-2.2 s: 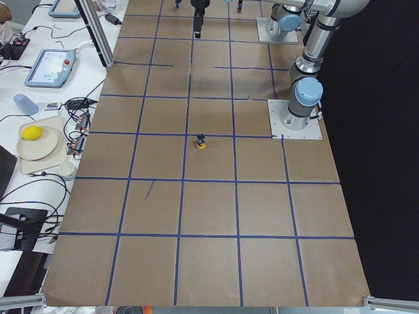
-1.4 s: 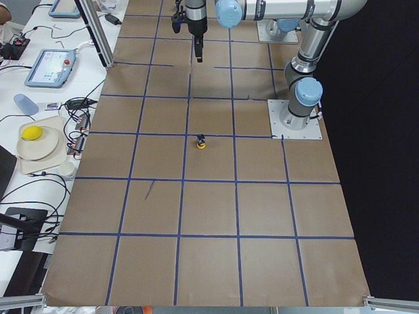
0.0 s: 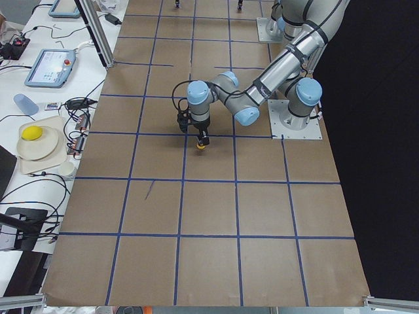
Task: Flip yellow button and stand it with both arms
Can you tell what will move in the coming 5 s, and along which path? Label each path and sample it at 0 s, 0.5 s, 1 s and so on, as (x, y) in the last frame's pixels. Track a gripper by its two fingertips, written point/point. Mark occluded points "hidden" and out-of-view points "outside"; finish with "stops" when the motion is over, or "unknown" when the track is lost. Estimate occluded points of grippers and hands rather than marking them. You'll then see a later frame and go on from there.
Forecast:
yellow push button with black body: (201, 142) (201, 141) (200, 132) (199, 91) (198, 51) (205, 23) (209, 2) hidden hidden hidden hidden
robot's left gripper: (206, 145)/(202, 130) (203, 146)/(200, 135) (201, 132)/(200, 125) (203, 97)/(201, 90) (200, 57)/(199, 50) (202, 24)/(202, 16) (209, 4)/outside outside outside outside outside

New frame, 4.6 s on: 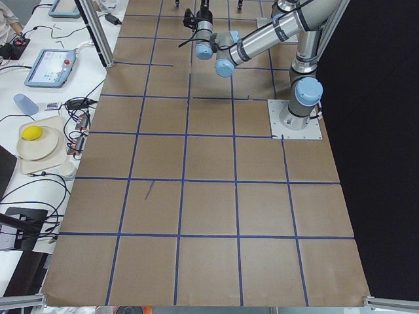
robot's left gripper: outside outside outside outside (194, 14)/outside (198, 46)/(198, 33) (196, 52)/(197, 40) stops
robot's right gripper: outside outside outside outside outside outside outside outside outside outside (209, 1)/(203, 1)

